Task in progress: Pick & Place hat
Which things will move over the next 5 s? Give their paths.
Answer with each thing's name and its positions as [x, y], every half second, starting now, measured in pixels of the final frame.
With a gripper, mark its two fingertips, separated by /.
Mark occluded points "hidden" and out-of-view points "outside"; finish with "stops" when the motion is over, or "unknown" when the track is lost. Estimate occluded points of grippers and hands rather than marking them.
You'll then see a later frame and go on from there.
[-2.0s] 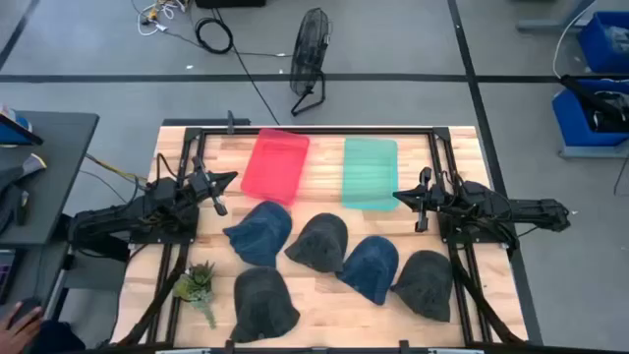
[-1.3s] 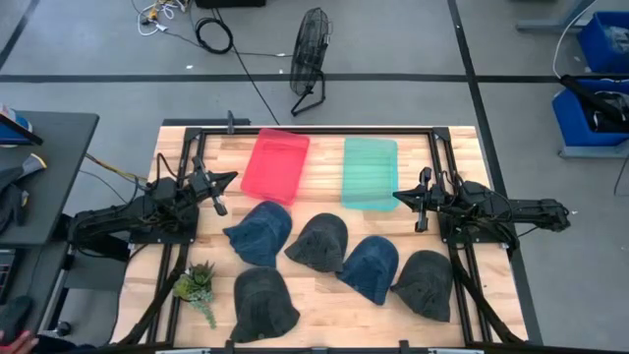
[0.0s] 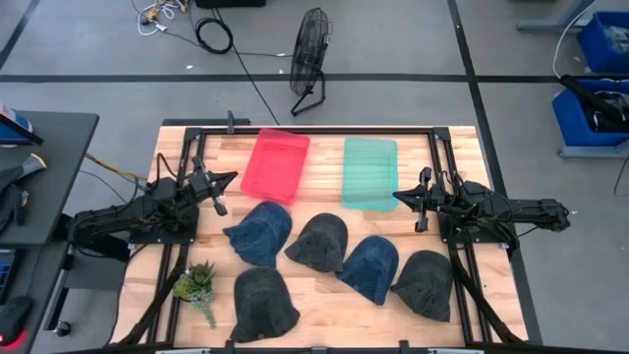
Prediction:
robot's left gripper: [237, 172]/[238, 173] [237, 172]/[238, 173] [237, 172]/[238, 173] [237, 172]/[238, 173] [237, 172]/[238, 173] [237, 171]/[237, 172] [237, 173]/[238, 174] [239, 174]/[240, 179] [230, 168]/[231, 174] [244, 160]/[246, 168] [249, 160]/[251, 167]
robot's right gripper: [393, 194]/[393, 194] [393, 194]/[393, 194] [393, 194]/[393, 194] [393, 194]/[393, 194] [393, 195]/[393, 194] [392, 195]/[392, 195] [399, 206]/[398, 203] [405, 222]/[398, 211] [400, 251]/[395, 238] [430, 289]/[431, 276] [423, 284]/[424, 271]

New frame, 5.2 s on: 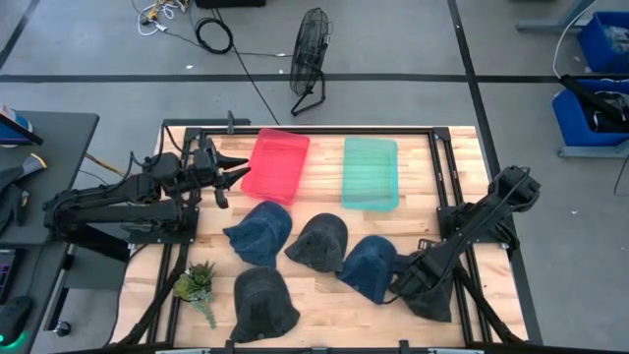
dark gray cap: [425, 285] [419, 273] [401, 239] [379, 179] [371, 164] [373, 167] [375, 170] [378, 173] stops
dark gray cap: [319, 244] [319, 244] [319, 244] [319, 244] [319, 244] [319, 244] [319, 244] [319, 244] [323, 240] [333, 230] [343, 219]
robot's left gripper: [249, 160]/[251, 167] [249, 161]/[251, 168] [249, 162]/[251, 169] [250, 163]/[251, 170] [250, 175]/[252, 181] [250, 176]/[251, 183] [251, 185]/[252, 191] stops
robot's right gripper: [421, 281]/[423, 271] [424, 278]/[424, 278] [398, 227]/[398, 226] [374, 164]/[374, 164] [369, 159]/[368, 159] [366, 165]/[365, 163] [380, 166]/[377, 158] [368, 183]/[368, 174] [330, 222]/[332, 212] [323, 238]/[327, 228] [328, 234]/[328, 233]

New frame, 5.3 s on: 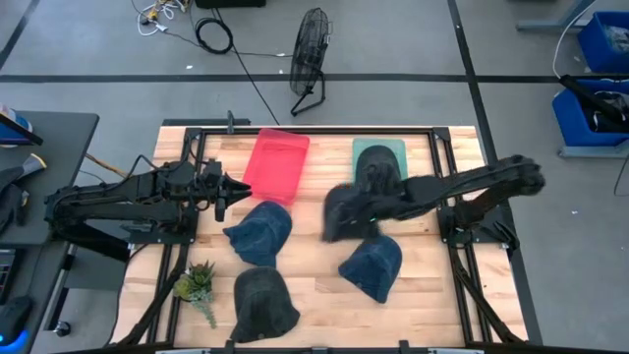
dark gray cap: [349, 213] [383, 172] stops
blue denim cap: [260, 234] [260, 234] [260, 234] [260, 234] [260, 234] [260, 234] [260, 234] [260, 234] [260, 234] [265, 230] [287, 212]
robot's left gripper: [251, 187]/[252, 193] [251, 187]/[252, 193] [251, 187]/[252, 193] [251, 188]/[252, 194] [253, 185]/[253, 192] [255, 192]/[255, 201] [260, 228]/[259, 237] [259, 229]/[259, 237] [262, 217]/[260, 230] [264, 221]/[264, 222] [279, 190]/[279, 191]
robot's right gripper: [353, 203]/[353, 202] [387, 162]/[387, 162] [380, 166]/[380, 166] [383, 169]/[383, 165] [396, 167]/[396, 158] [379, 183]/[381, 176] [380, 212]/[381, 206] [384, 229]/[385, 224] [381, 229]/[381, 223] stops

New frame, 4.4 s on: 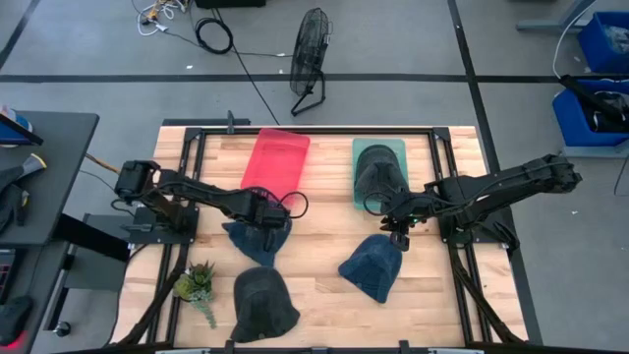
dark gray cap: [263, 305] [263, 305] [263, 305] [263, 305] [263, 305] [263, 305] [263, 305] [263, 305] [265, 302] [277, 280] [304, 240]
blue denim cap: [259, 232] [288, 219] [283, 182] [278, 153] [278, 156] stops
robot's left gripper: [261, 221]/[261, 223] [280, 204]/[281, 205] [271, 149]/[271, 150] [271, 148]/[272, 149] [269, 147]/[272, 155] [268, 146]/[272, 155] [274, 206]/[276, 217] [269, 277]/[271, 288] [259, 296]/[261, 306] [274, 277]/[274, 278] [304, 228]/[305, 229]
robot's right gripper: [381, 229]/[381, 223] [379, 229]/[380, 223] [375, 222]/[376, 216] [375, 222]/[376, 216] [375, 222]/[376, 216] [375, 226]/[376, 219] [376, 234]/[377, 223] [376, 235]/[377, 223] [376, 235]/[377, 223] [369, 236]/[369, 223] [342, 238]/[342, 225]

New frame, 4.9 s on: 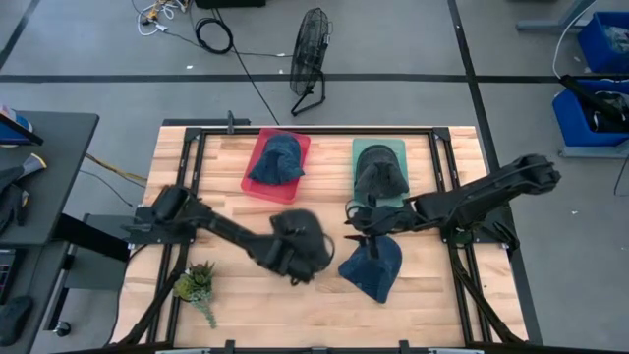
dark gray cap: [300, 244] [323, 226] [335, 218] [337, 221] [339, 225] [359, 202] [379, 179] [383, 177] [386, 174] stops
robot's left gripper: [298, 235]/[298, 236] [325, 220]/[326, 221] [337, 220]/[337, 220] [335, 223]/[335, 224] [334, 219]/[335, 224] [311, 220]/[312, 229] [300, 214]/[301, 222] [300, 214]/[301, 222] [300, 215]/[302, 223] [302, 217]/[303, 225] [266, 190]/[269, 199]
robot's right gripper: [345, 238]/[345, 225] [337, 230]/[336, 216] [334, 229]/[334, 216] [338, 226]/[338, 217] [342, 222]/[342, 222] [380, 171]/[380, 171] [386, 171]/[386, 171] [393, 164]/[393, 164] [399, 165]/[401, 161] [379, 179]/[383, 168] [377, 249]/[379, 238]

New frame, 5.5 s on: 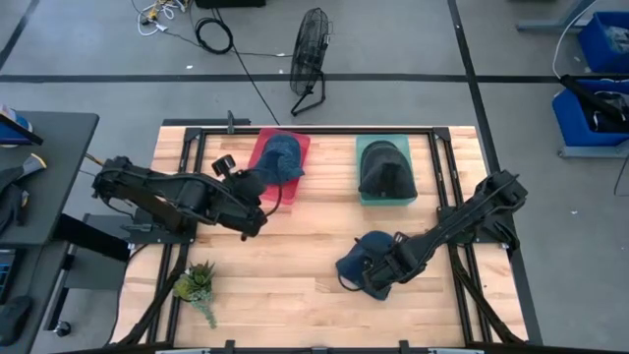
blue denim cap: [370, 265] [359, 255] [330, 231] [314, 209] [313, 204] [311, 201] [297, 186] [277, 165] [281, 165] stops
robot's left gripper: [255, 177]/[260, 186] [260, 182]/[264, 191] [297, 218]/[300, 227] [307, 209]/[311, 218] [301, 197]/[305, 204] [301, 199]/[301, 199] [290, 174]/[290, 174] [269, 159]/[269, 159] [280, 155]/[280, 155] [276, 161]/[277, 162] [263, 155]/[270, 164]
robot's right gripper: [381, 271]/[386, 261] [379, 257]/[379, 256] [338, 228]/[338, 228] [327, 205]/[327, 205] [318, 209]/[318, 209] [318, 208]/[318, 208] [312, 193]/[313, 189] [326, 201]/[328, 196] [330, 214]/[331, 208] [330, 214]/[332, 208] [355, 198]/[357, 191]

